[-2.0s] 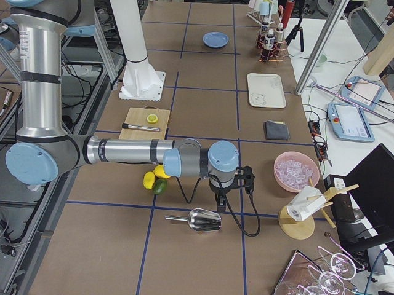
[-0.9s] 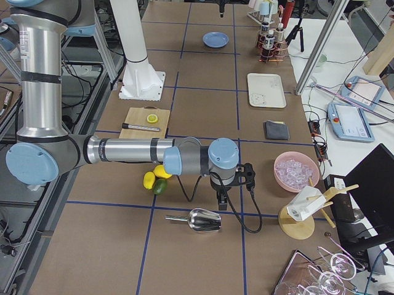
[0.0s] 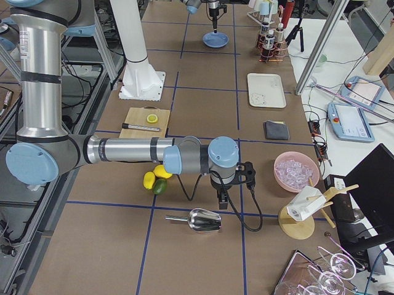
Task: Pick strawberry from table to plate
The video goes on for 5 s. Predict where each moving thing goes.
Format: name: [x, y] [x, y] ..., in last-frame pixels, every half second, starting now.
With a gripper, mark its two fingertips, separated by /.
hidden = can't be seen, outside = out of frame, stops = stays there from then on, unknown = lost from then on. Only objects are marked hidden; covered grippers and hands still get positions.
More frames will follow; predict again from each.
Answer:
blue plate: [215, 40] [215, 40] [215, 40] [215, 40] [215, 40] [219, 40] [228, 40] [234, 44] [223, 67] [218, 77] [214, 81]
robot's left gripper: [214, 30]/[214, 34] [215, 33]/[215, 36] [215, 35]/[215, 36] [215, 35]/[215, 37] [214, 36]/[214, 36] [215, 32]/[215, 32] [226, 25]/[226, 25] [229, 36]/[229, 36] [216, 61]/[217, 61] [207, 76]/[207, 76] [205, 77]/[205, 78]
robot's right gripper: [220, 182]/[222, 204] [220, 182]/[222, 204] [220, 182]/[222, 204] [220, 182]/[222, 204] [221, 180]/[222, 202] [223, 176]/[226, 198] [229, 170]/[232, 192] [230, 168]/[230, 189] [232, 159]/[233, 179] [233, 146]/[232, 164] [233, 143]/[232, 161]

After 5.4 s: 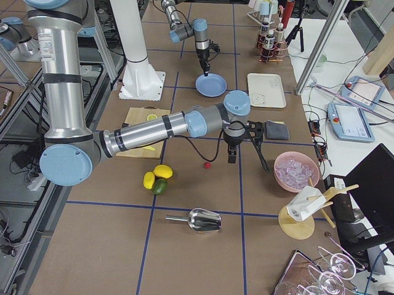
robot's left gripper: [205, 76]/[206, 77] [207, 67]/[211, 71] [209, 62]/[214, 66] [210, 61]/[215, 65] [210, 61]/[215, 65] [211, 61]/[215, 65] [211, 61]/[215, 65] [211, 61]/[216, 65] [211, 61]/[216, 65] [212, 60]/[217, 64] [220, 49]/[224, 54]
robot's right gripper: [232, 143]/[231, 161] [225, 148]/[225, 166] [216, 148]/[215, 164] [209, 152]/[208, 167] [209, 155]/[208, 169] [211, 157]/[211, 168] [209, 159]/[209, 170] [208, 160]/[208, 170] [209, 160]/[208, 169] [210, 155]/[210, 160] [215, 130]/[215, 135]

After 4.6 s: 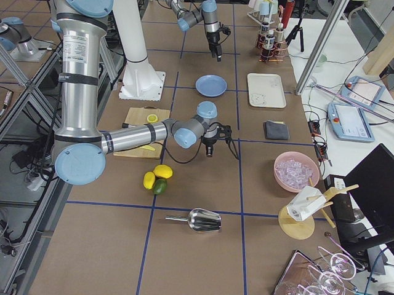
robot's left gripper: [213, 60]/[217, 63] [222, 47]/[225, 52] [228, 34]/[229, 41] [233, 21]/[232, 29] [234, 16]/[232, 23] [235, 13]/[233, 21] [235, 12]/[233, 20] [233, 7]/[231, 14] [230, 3]/[227, 9] [227, 1]/[224, 7] outside/[223, 4]
robot's right gripper: [210, 153]/[210, 158] [216, 125]/[216, 130] [214, 95]/[213, 100] [212, 81]/[211, 85] [212, 82]/[211, 86] [211, 84]/[211, 88] [213, 77]/[211, 87] [218, 75]/[215, 85] [225, 96]/[226, 107] [225, 130]/[230, 146] [213, 165]/[219, 186]

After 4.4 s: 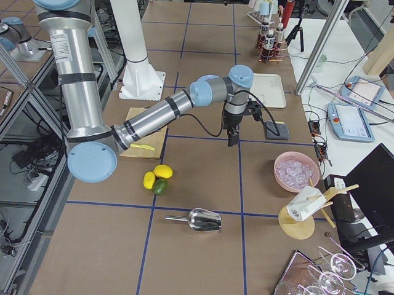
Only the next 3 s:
robot's left gripper: [227, 1]/[225, 7] outside/[223, 4] outside/[222, 3] outside/[221, 4] outside/[219, 4] outside/[219, 0] outside
robot's right gripper: [226, 125]/[230, 140] [215, 161]/[220, 181] [206, 180]/[211, 202] [207, 191]/[212, 213] [213, 190]/[218, 212] stops

